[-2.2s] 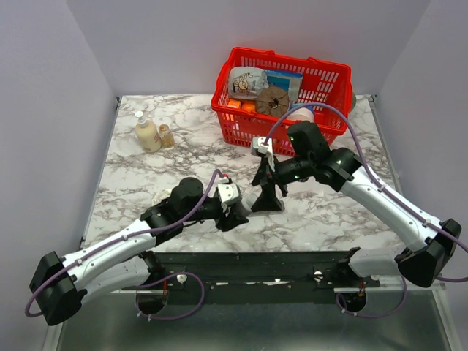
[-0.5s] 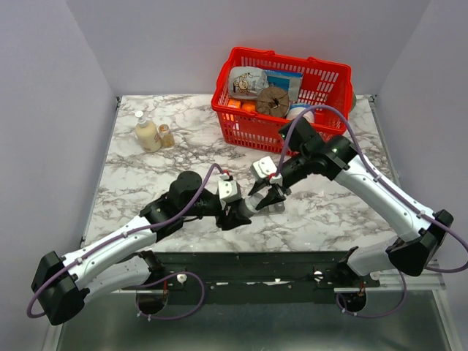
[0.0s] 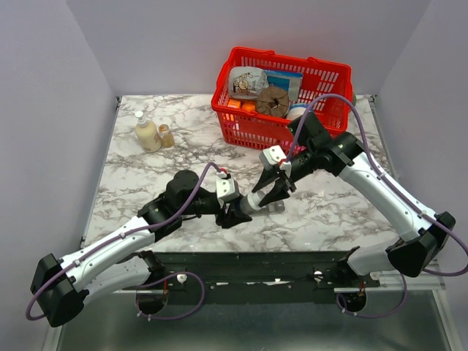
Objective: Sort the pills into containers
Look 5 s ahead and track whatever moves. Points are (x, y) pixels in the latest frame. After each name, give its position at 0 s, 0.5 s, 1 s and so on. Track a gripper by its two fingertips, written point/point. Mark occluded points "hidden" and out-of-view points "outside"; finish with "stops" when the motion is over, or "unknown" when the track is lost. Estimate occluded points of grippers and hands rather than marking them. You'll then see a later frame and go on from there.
white pill bottle: (247, 205) (247, 209) (247, 212) (244, 209) (242, 205) (241, 205) (241, 205) (234, 191) (219, 167) (204, 146) (220, 174)
white bottle cap: (258, 197) (259, 203) (260, 209) (256, 204) (251, 198) (251, 197) (256, 200) hidden hidden hidden hidden
robot's left gripper: (250, 204)/(252, 218) (251, 203)/(253, 218) (249, 213)/(250, 226) (245, 208)/(248, 222) (245, 204)/(248, 218) (246, 203)/(249, 216) (244, 210)/(246, 224) (236, 211)/(240, 223) (225, 157)/(228, 168) (225, 150)/(225, 166) (223, 180)/(229, 192)
robot's right gripper: (259, 202)/(253, 192) (262, 203)/(257, 193) (257, 204)/(250, 187) (257, 205)/(260, 187) (252, 202)/(254, 192) (248, 199)/(249, 193) (259, 208)/(253, 197) (278, 181)/(279, 172) (292, 194)/(297, 188) stops

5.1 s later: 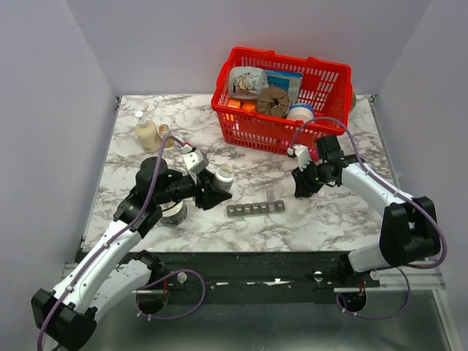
white pill bottle: (223, 179) hidden hidden hidden hidden hidden (259, 207) (260, 208) (260, 208) (260, 208) hidden
robot's left gripper: (227, 183)/(232, 194) (237, 206)/(241, 219) (242, 209)/(244, 221) (250, 210)/(252, 221) (249, 209)/(252, 220) (250, 207)/(253, 218) (249, 207)/(252, 219) (248, 205)/(251, 217) (249, 203)/(251, 216) stops
robot's right gripper: (297, 194)/(302, 189) (307, 198)/(312, 193) (307, 199)/(321, 187) (327, 189)/(346, 179) (326, 189)/(344, 179) stops

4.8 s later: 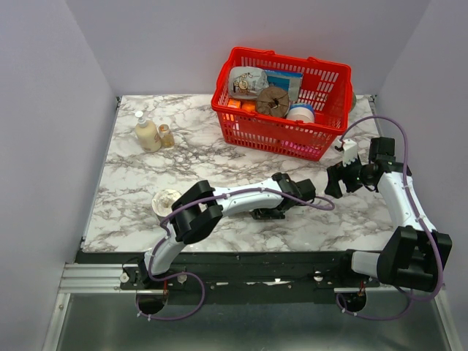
white pill bottle: hidden hidden hidden hidden hidden hidden (233, 186) hidden hidden (257, 207) (257, 207)
robot's left gripper: (251, 200)/(251, 213) (249, 199)/(249, 212) (249, 198)/(248, 211) (249, 198)/(248, 210) (246, 199)/(245, 212) (248, 197)/(252, 210) (243, 185)/(248, 199) (250, 196)/(253, 209) (249, 211)/(251, 223) (250, 209)/(252, 221) (247, 204)/(249, 216)

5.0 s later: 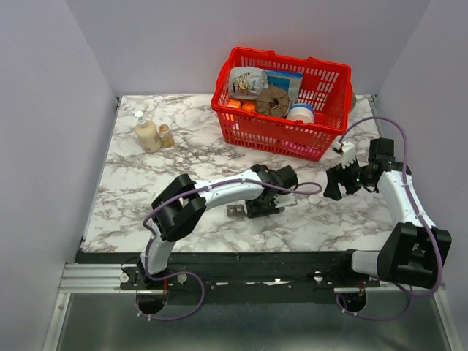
robot's left gripper: (247, 204)/(249, 216) (248, 202)/(250, 215) (249, 201)/(250, 214) (248, 198)/(248, 211) (251, 197)/(250, 210) (250, 195)/(248, 207) (250, 196)/(248, 208) (246, 196)/(247, 209) (257, 203)/(262, 217) (267, 212)/(269, 226) (269, 210)/(271, 224)
robot's right gripper: (325, 194)/(341, 184) (325, 194)/(340, 184) (325, 194)/(340, 184) (325, 195)/(340, 184) (325, 195)/(340, 185) (325, 195)/(340, 185) (325, 195)/(340, 185) (324, 194)/(340, 184) (314, 198)/(317, 171) (282, 219)/(270, 190) (270, 217)/(261, 200)

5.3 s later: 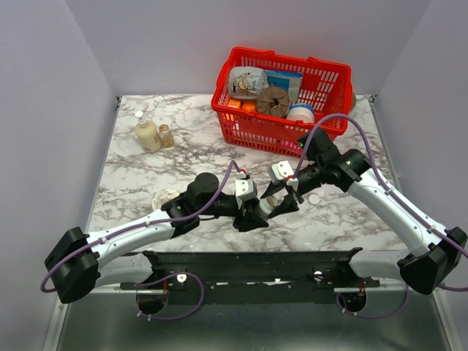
white pill bottle: (265, 208) (264, 205) (264, 203) (264, 201) (261, 200) (247, 195) (225, 175) (203, 152) (207, 154) (244, 183) hidden
robot's left gripper: (268, 209)/(269, 223) (265, 200)/(269, 217) (266, 201)/(269, 218) (268, 200)/(271, 217) (269, 204)/(271, 216) (245, 200)/(250, 212) (241, 160)/(245, 175) (221, 149)/(221, 169) (234, 154)/(233, 175) (251, 186)/(253, 199) (249, 203)/(251, 214)
robot's right gripper: (268, 214)/(261, 200) (267, 212)/(261, 198) (268, 207)/(263, 192) (267, 208)/(261, 194) (266, 207)/(261, 193) (289, 175)/(294, 148) (295, 180)/(303, 158) (296, 179)/(305, 158) (296, 177)/(306, 157) (305, 173)/(318, 153) (313, 172)/(330, 156)

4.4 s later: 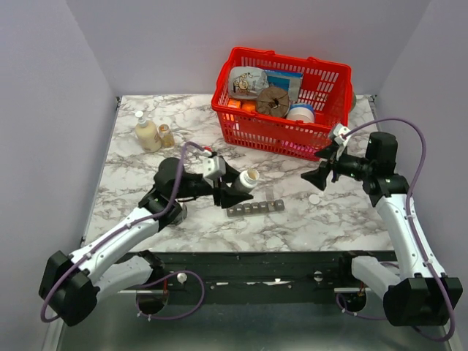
white pill bottle: (244, 183) hidden hidden hidden hidden (258, 205) (259, 205) (259, 206) (260, 207) (261, 207) hidden
robot's left gripper: (252, 181)/(254, 195) (248, 202)/(251, 214) (253, 205)/(255, 216) (253, 206)/(255, 217) (252, 206)/(255, 217) (251, 205)/(254, 217) (251, 202)/(254, 214) stops
robot's right gripper: (302, 174)/(315, 154) (312, 172)/(329, 155) (323, 166)/(342, 155) stops

